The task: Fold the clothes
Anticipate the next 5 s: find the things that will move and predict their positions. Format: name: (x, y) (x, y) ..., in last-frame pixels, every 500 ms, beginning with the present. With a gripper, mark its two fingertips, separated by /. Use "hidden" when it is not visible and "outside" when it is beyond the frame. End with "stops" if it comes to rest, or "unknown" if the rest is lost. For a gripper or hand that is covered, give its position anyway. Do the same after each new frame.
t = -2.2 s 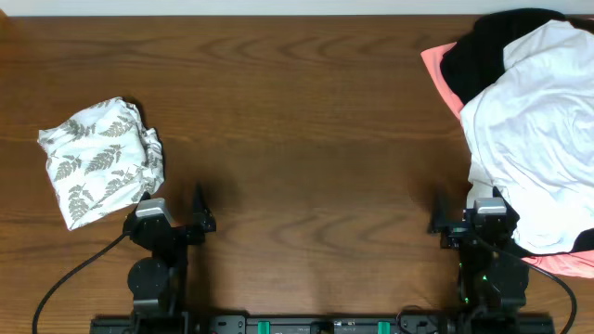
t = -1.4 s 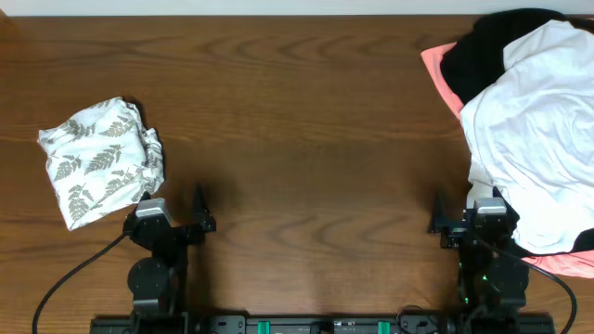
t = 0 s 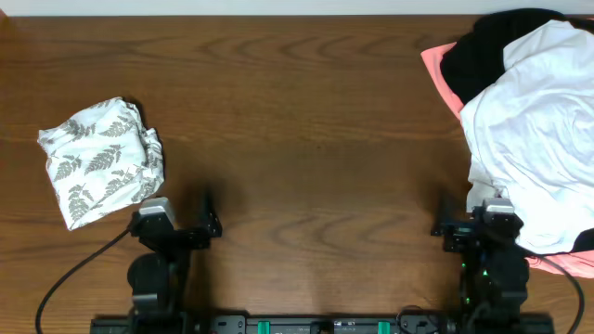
white printed t-shirt: (536, 139) (536, 139) (536, 139) (536, 139) (536, 139) (536, 139) (536, 137) (535, 136) (519, 131) (492, 131) (463, 135)
robot's left gripper: (163, 197)/(208, 191) (166, 192)/(212, 183) (185, 200)/(226, 190) (186, 200)/(227, 191) (186, 200)/(227, 191) (186, 200)/(227, 191) (186, 200)/(227, 190) (186, 200)/(227, 190) (199, 185)/(240, 180) stops
robot's right gripper: (445, 194)/(497, 199) (453, 186)/(505, 193) (452, 190)/(498, 202) (450, 179)/(490, 190) (454, 177)/(478, 184) (458, 183)/(493, 197) (480, 197)/(485, 198) (470, 199)/(470, 199) (423, 130)/(423, 130) (335, 129)/(335, 129) (300, 102)/(300, 102)

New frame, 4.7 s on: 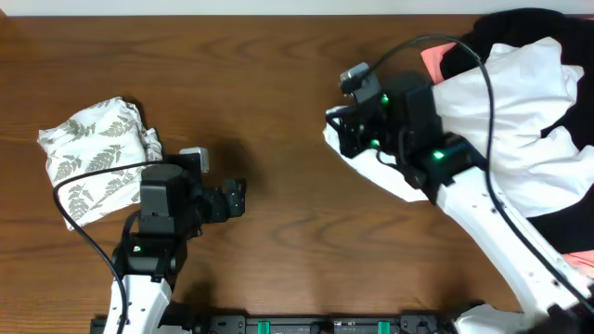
white printed t-shirt: (481, 134) (451, 135) (442, 136) (442, 136) (442, 136) (442, 136) (441, 136) (438, 136) (420, 137) (390, 140) (379, 146)
robot's left gripper: (203, 185)/(244, 182) (203, 186)/(244, 183) (203, 186)/(244, 183) (244, 176)/(284, 183) (298, 198)/(335, 214) (291, 188)/(329, 202) (267, 183)/(308, 192) (264, 183)/(304, 191) (246, 178)/(288, 183) (234, 176)/(276, 178) (228, 179)/(270, 180)
robot's right gripper: (326, 115)/(326, 115) (278, 107)/(278, 107) (318, 98)/(354, 90) (439, 148)/(483, 162) (450, 169)/(487, 178) (421, 203)/(454, 207) (416, 201)/(452, 204) (433, 210)/(433, 210) (364, 209)/(364, 209) (296, 205)/(296, 205) (308, 202)/(328, 190)

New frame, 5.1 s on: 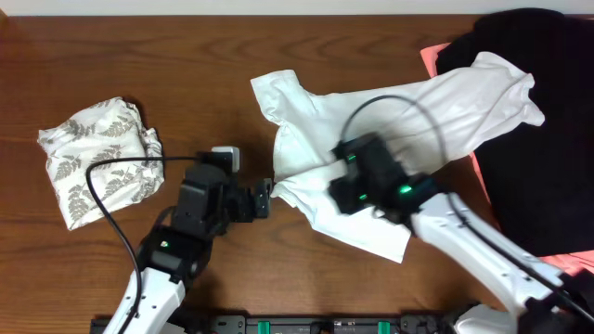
white printed t-shirt: (377, 147) (377, 147) (377, 147) (377, 147) (377, 147) (377, 147) (377, 147) (374, 147) (360, 148) (319, 155) (310, 157)
robot's left gripper: (227, 181)/(270, 182) (239, 209)/(278, 205) (279, 208)/(314, 202) (292, 200)/(324, 192) (291, 198)/(324, 189) (287, 193)/(320, 182) (285, 192)/(318, 180) (298, 185)/(299, 185) (262, 186)/(263, 186) (194, 187)/(194, 187) (190, 192)/(191, 191)
robot's right gripper: (330, 191)/(351, 182) (410, 171)/(435, 172) (411, 173)/(437, 174) (412, 175)/(436, 176) (417, 178)/(432, 178) (420, 182)/(430, 182) (420, 183)/(430, 183) (421, 184)/(430, 185) (426, 179)/(433, 179) (442, 178)/(450, 179) (471, 195)/(473, 195)

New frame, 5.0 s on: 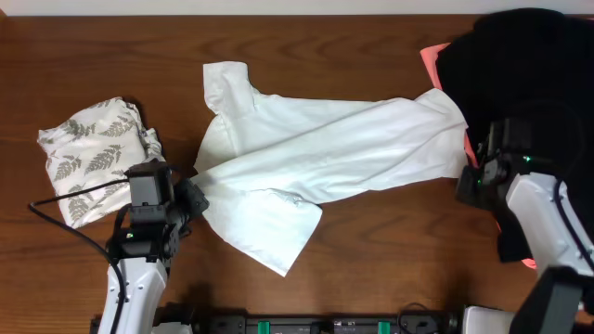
black garment: (531, 126) (531, 126) (531, 126) (543, 126) (547, 128) (548, 128) (549, 128) (559, 129) stops
pink garment: (522, 148) (522, 148) (522, 148) (536, 150) (541, 152) (543, 152) (544, 152) (559, 155) stops
robot's right gripper: (471, 195)/(473, 195) (474, 188)/(474, 188) (480, 147)/(480, 147) (558, 172)/(558, 172) (555, 165)/(556, 166) (477, 130)/(477, 130) (476, 118)/(476, 118) (559, 124)/(559, 124) (565, 128)/(576, 134) (506, 123)/(530, 131) (453, 161)/(477, 168)

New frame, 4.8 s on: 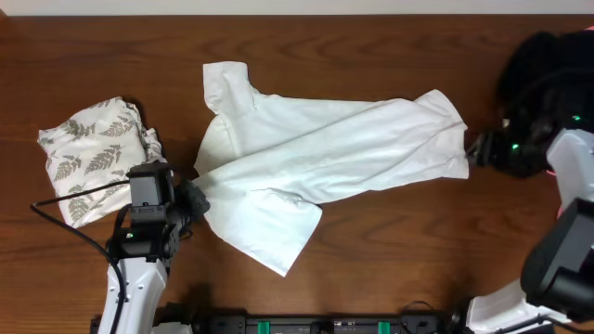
white printed t-shirt: (310, 157) (310, 157) (307, 151) (340, 140) (363, 148) (369, 156) (349, 148) (340, 100) (353, 51) (325, 125) (325, 125)
robot's left gripper: (192, 194)/(193, 194) (192, 194)/(193, 194) (196, 194)/(197, 193) (176, 149)/(177, 148) (160, 138)/(161, 137) (158, 144)/(159, 144) (167, 123)/(168, 123) (205, 14)/(205, 13) (219, 72)/(220, 71) (198, 180)/(217, 171) (208, 202)/(236, 190)
robot's right gripper: (465, 155)/(489, 163) (446, 168)/(455, 170) (465, 153)/(465, 153) (530, 100)/(530, 100) (565, 87)/(565, 87) (577, 86)/(577, 86) (560, 85)/(560, 85) (507, 37)/(507, 37) (516, 63)/(517, 64) (477, 185)/(481, 186) (475, 184)/(482, 186)

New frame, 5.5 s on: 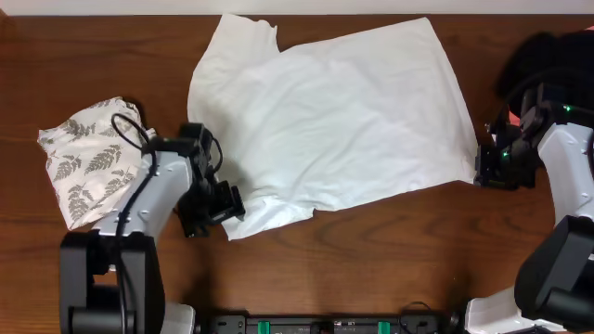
white printed t-shirt: (325, 125) (325, 125) (324, 126) (323, 127) (323, 127) (326, 126) (334, 125) (342, 123) (374, 165) (382, 174) (360, 145)
robot's left gripper: (211, 234)/(243, 220) (238, 229)/(249, 224) (244, 238)/(245, 237) (244, 223)/(245, 223) (246, 223)/(247, 223) (246, 223)/(247, 223) (246, 225)/(247, 224) (229, 180)/(230, 180) (212, 177)/(213, 177) (202, 126)/(203, 126) (222, 34)/(223, 33)
robot's right gripper: (475, 181)/(482, 183) (476, 181)/(482, 182) (477, 175)/(483, 176) (462, 177)/(482, 181) (456, 177)/(477, 182) (463, 167)/(475, 170) (476, 168)/(476, 168) (532, 134)/(532, 134) (582, 133)/(582, 133) (552, 99)/(552, 99) (518, 7)/(518, 7)

